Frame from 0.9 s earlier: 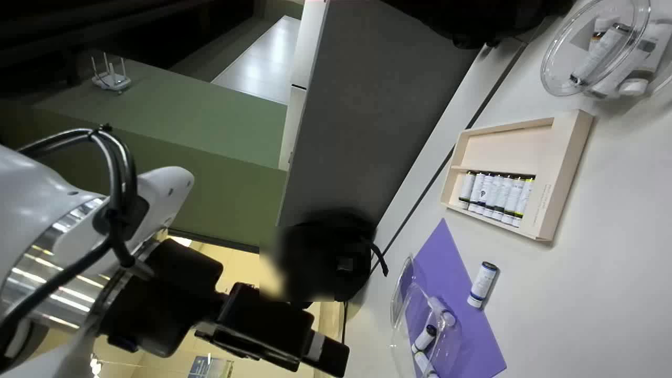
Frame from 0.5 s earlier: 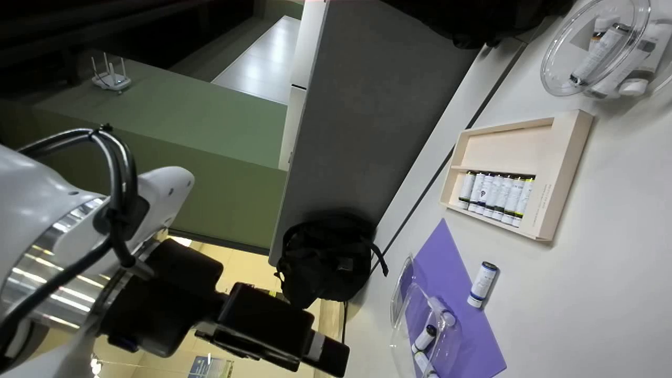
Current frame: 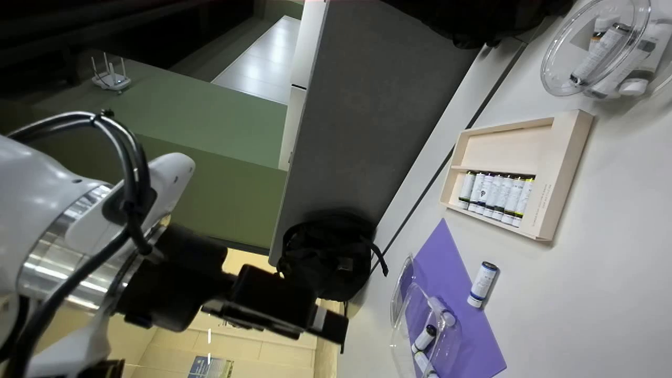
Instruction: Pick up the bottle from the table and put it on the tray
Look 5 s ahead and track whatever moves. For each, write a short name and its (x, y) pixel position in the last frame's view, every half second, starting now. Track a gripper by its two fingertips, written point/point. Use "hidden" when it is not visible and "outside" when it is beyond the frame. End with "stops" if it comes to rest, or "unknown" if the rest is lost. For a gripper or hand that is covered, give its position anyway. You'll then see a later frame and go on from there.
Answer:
white paint bottle with blue stripe: (482, 285) (482, 285) (482, 285) (482, 285) (482, 285) (482, 285) (482, 285) (479, 283) (469, 267) (450, 236) (434, 205)
gripper: (344, 327)/(302, 329) (379, 228)/(344, 225) (424, 265)/(397, 249) (451, 272)/(425, 255) (452, 273)/(426, 257) (466, 293)/(440, 274) (490, 293)/(461, 273) (495, 282)/(473, 270) (482, 270)/(473, 265) (457, 232)/(449, 229) (438, 186)/(430, 186)

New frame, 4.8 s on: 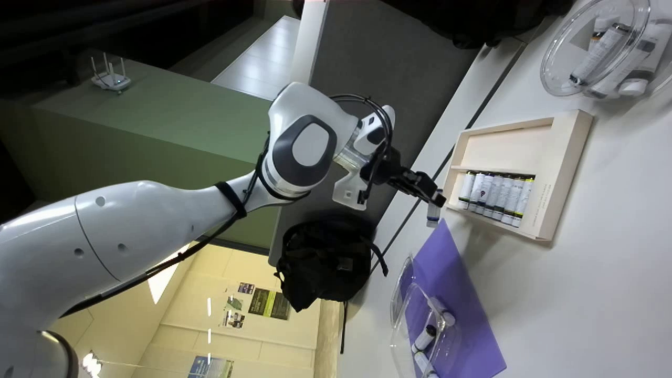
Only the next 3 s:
white paint bottle with blue stripe: (435, 208) (433, 200) (432, 192) (434, 182) (438, 177) (448, 183) (455, 188)
gripper: (443, 202)/(435, 201) (439, 187)/(431, 187) (440, 185)/(432, 185) (438, 172)/(430, 171) (446, 175)/(438, 174) (453, 181)/(445, 180) (451, 176)/(432, 173)

